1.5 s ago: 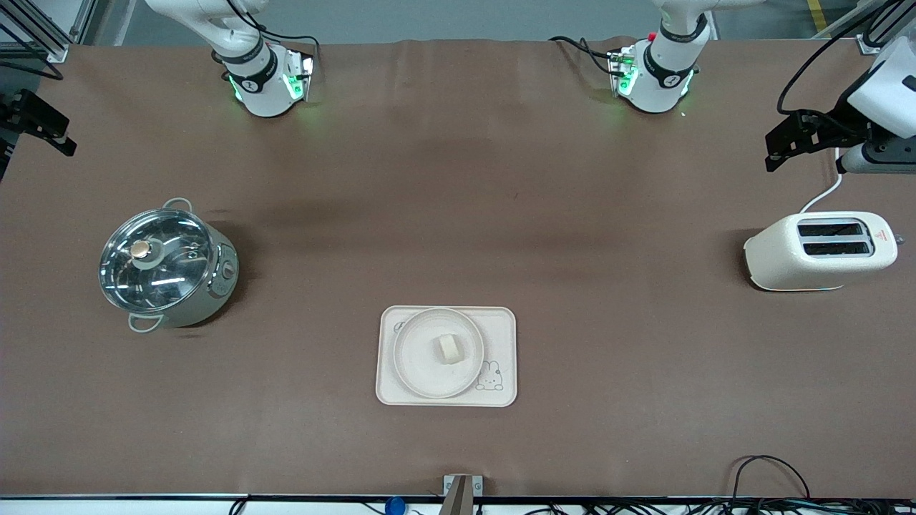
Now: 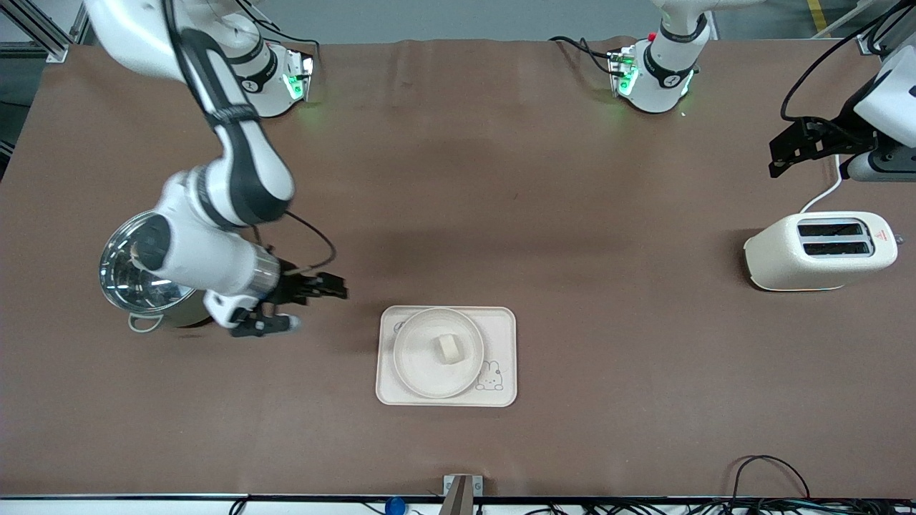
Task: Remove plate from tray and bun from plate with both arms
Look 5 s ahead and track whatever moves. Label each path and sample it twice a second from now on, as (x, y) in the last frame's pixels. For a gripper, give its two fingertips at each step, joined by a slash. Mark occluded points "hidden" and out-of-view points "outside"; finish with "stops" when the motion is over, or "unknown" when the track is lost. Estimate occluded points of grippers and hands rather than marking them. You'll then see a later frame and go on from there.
round cream plate: (438, 352) (438, 352) (437, 351) (437, 345) (442, 321) (446, 288) (450, 254) (452, 236) stops
small pale bun: (449, 348) (449, 348) (448, 347) (447, 340) (450, 315) (454, 281) (457, 247) (459, 229) (459, 229) hidden hidden
robot's left gripper: (773, 173)/(839, 174) (772, 175)/(837, 176) (772, 176)/(836, 177) (770, 177)/(835, 178) (760, 185)/(823, 187) (732, 198)/(792, 199) (643, 227)/(693, 220) (527, 263)/(565, 246) (467, 258)/(497, 236) (450, 248)/(474, 228) (455, 246)/(469, 234)
robot's right gripper: (308, 301)/(345, 295) (391, 318)/(425, 318) (385, 338)/(406, 339) (398, 342)/(399, 342) (405, 308)/(406, 308) (399, 257)/(401, 257) (406, 242)/(416, 240) (368, 261)/(402, 254) (196, 263)/(237, 254) outside/(61, 202) outside/(29, 167)

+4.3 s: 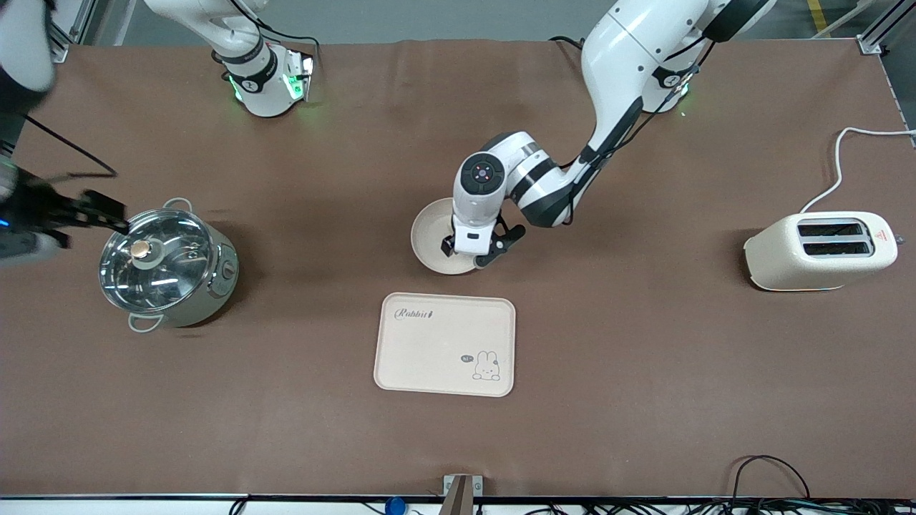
small pale bun: hidden hidden hidden hidden (560, 288) (603, 304) (635, 317) stops
robot's left gripper: (454, 251)/(482, 229) (453, 247)/(471, 232) (459, 243)/(464, 238) (463, 243)/(464, 242) (511, 270)/(513, 268) (635, 323)/(637, 321) (642, 329)/(645, 326) (643, 339)/(661, 323) (673, 343)/(712, 320) (746, 282)/(802, 267) (749, 201)/(812, 197)
robot's right gripper: (66, 241)/(123, 230) outside/(17, 164) outside/(37, 169) outside/(49, 168) stops

